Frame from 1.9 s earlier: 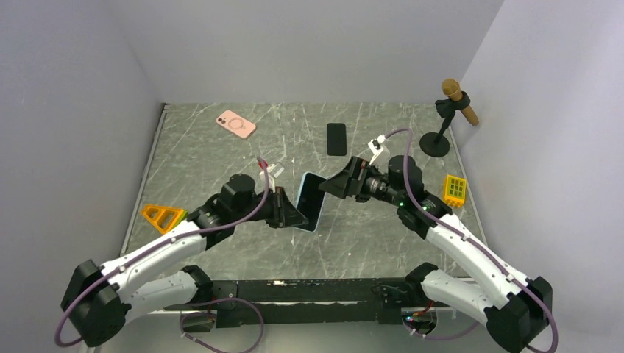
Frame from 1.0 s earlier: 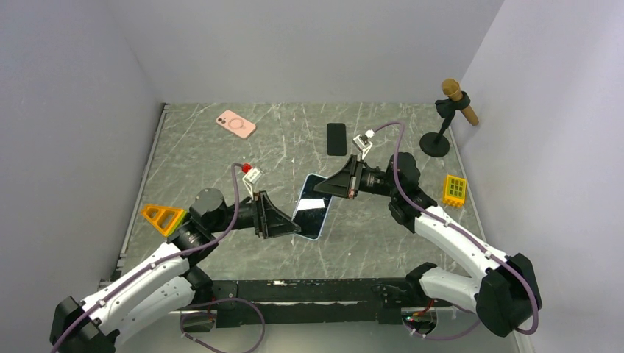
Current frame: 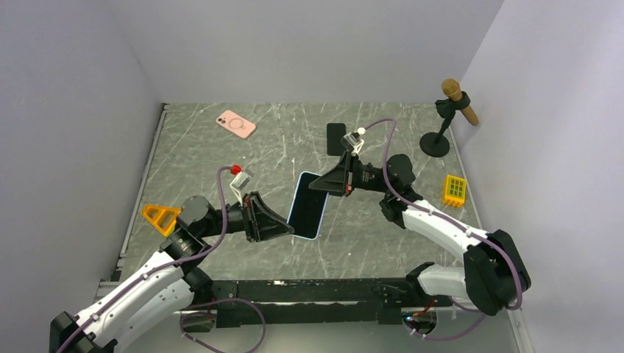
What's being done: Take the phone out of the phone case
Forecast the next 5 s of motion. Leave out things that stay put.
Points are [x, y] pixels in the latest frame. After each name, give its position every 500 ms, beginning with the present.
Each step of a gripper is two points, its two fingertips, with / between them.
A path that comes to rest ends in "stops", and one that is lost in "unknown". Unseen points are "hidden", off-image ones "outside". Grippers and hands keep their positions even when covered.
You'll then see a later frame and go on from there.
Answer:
black phone: [308, 205] [307, 204] [309, 201] [311, 208] [311, 209] [308, 197] [307, 196] [306, 191] [304, 196] [292, 198] [285, 195]
light blue phone case: [308, 205] [307, 204] [309, 201] [311, 208] [311, 209] [308, 197] [307, 196] [306, 191] [304, 196] [292, 198] [285, 195]
robot's left gripper: [294, 226]/[294, 228] [295, 226]/[294, 230] [298, 228]/[297, 232] [297, 213]/[298, 216] [283, 203]/[291, 211] [295, 218]/[296, 232] [299, 219]/[300, 226] [297, 218]/[297, 220] [296, 220]/[298, 222] [290, 217]/[291, 217] [272, 210]/[274, 210]
robot's right gripper: [309, 186]/[309, 186] [306, 183]/[305, 184] [299, 182]/[298, 183] [298, 177]/[297, 179] [296, 186]/[295, 187] [296, 172]/[295, 174] [295, 172]/[294, 174] [297, 166]/[296, 168] [294, 168]/[293, 170] [285, 171]/[284, 173] [275, 167]/[274, 169]

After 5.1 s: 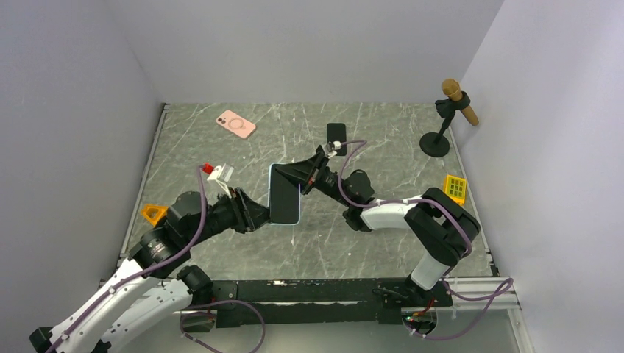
black phone: [285, 194] [291, 193] [297, 193] [297, 193] [298, 192] [298, 191] [297, 195] [297, 197] [286, 180] [279, 176] [274, 170]
light blue phone case: [285, 194] [291, 193] [297, 193] [297, 193] [298, 192] [298, 191] [297, 195] [297, 197] [286, 180] [279, 176] [274, 170]
robot's left gripper: [269, 209]/[276, 210] [252, 209]/[270, 210] [272, 211]/[279, 211] [279, 216]/[283, 215] [279, 217]/[284, 214] [280, 215]/[285, 212] [287, 220]/[292, 215] [291, 217]/[292, 214] [284, 200]/[285, 199] [278, 195]/[279, 194] [276, 188]/[276, 187]
robot's right gripper: [276, 168]/[275, 170] [293, 171]/[292, 173] [296, 173]/[295, 175] [295, 173]/[295, 174] [296, 171]/[296, 173] [296, 170]/[296, 172] [290, 171]/[289, 173] [284, 174]/[284, 175] [287, 194]/[292, 198] [286, 205]/[292, 205] [281, 196]/[285, 197]

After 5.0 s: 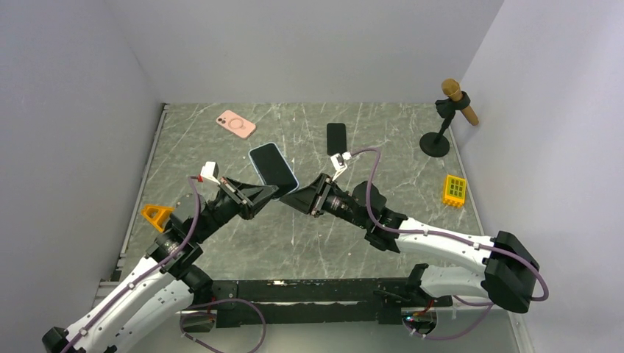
black phone: [274, 170] [265, 162] [266, 168] [268, 173] [273, 174] [279, 174] [275, 156] [284, 171] [290, 183] [292, 194] [287, 196]
light blue phone case: [274, 170] [265, 162] [266, 168] [268, 173] [273, 174] [279, 174] [275, 156] [284, 170] [290, 182] [292, 193] [288, 194]
robot's left gripper: [276, 188]/[276, 187] [272, 178]/[272, 177] [273, 183]/[272, 182] [273, 188]/[273, 187] [278, 186]/[278, 185] [282, 188]/[283, 187] [279, 177]/[279, 177] [283, 197]/[283, 198] [283, 207]/[283, 207] [283, 217]/[282, 218] [281, 222]/[280, 222]
robot's right gripper: [281, 196]/[285, 196] [277, 182]/[277, 182] [281, 187]/[281, 187] [283, 194]/[283, 194] [287, 194]/[287, 194] [292, 197]/[292, 197] [300, 217]/[316, 211] [301, 208]/[307, 197] [296, 217]/[296, 214] [293, 231]/[292, 228] [290, 236]/[290, 232]

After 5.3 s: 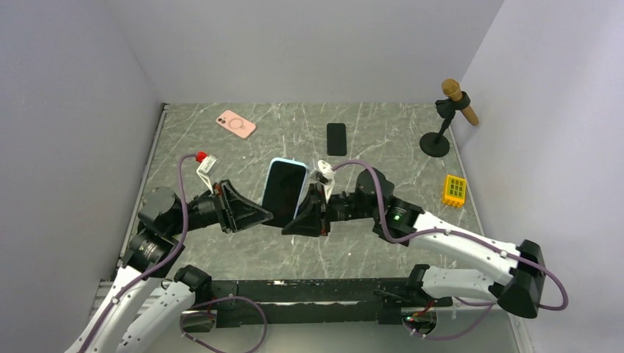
black phone: [284, 194] [279, 188] [281, 181] [285, 175] [288, 179] [289, 184] [287, 188] [249, 193] [219, 197] [211, 199] [256, 182]
light blue phone case: [285, 192] [280, 187] [282, 180] [286, 173] [288, 177] [289, 182] [290, 179] [279, 147] [252, 142] [230, 148] [230, 148]
robot's left gripper: [274, 212]/[274, 214] [274, 207]/[274, 208] [278, 204]/[278, 204] [280, 191]/[279, 190] [283, 196]/[283, 195] [285, 202]/[285, 201] [284, 202]/[284, 201] [251, 210]/[251, 209] [203, 210]/[204, 210] [209, 217]/[211, 216] [256, 196]/[257, 196]
robot's right gripper: [280, 230]/[280, 226] [275, 226]/[276, 223] [279, 223]/[279, 218] [283, 210]/[283, 204] [291, 206]/[291, 206] [295, 223]/[305, 210] [285, 207]/[291, 202] [280, 164]/[280, 164] [238, 156]/[239, 156] [225, 157]/[243, 162] [316, 158]/[341, 161]

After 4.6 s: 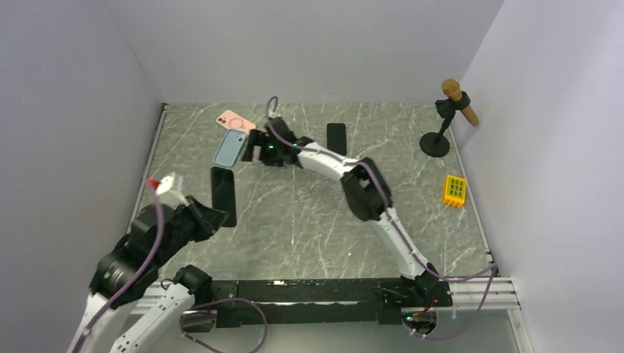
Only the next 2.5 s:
black phone: [223, 197] [268, 177] [311, 148] [317, 141] stops
robot's left gripper: [224, 213]/[225, 213] [269, 188]/[270, 187] [310, 157]/[311, 156] [309, 153]/[325, 144] [273, 164]/[296, 157] [219, 198]/[243, 202]
robot's right gripper: [244, 159]/[265, 163] [328, 166]/[352, 167] [353, 197]/[377, 198] [359, 205]/[383, 206] [370, 205]/[396, 209] [382, 202]/[408, 207]

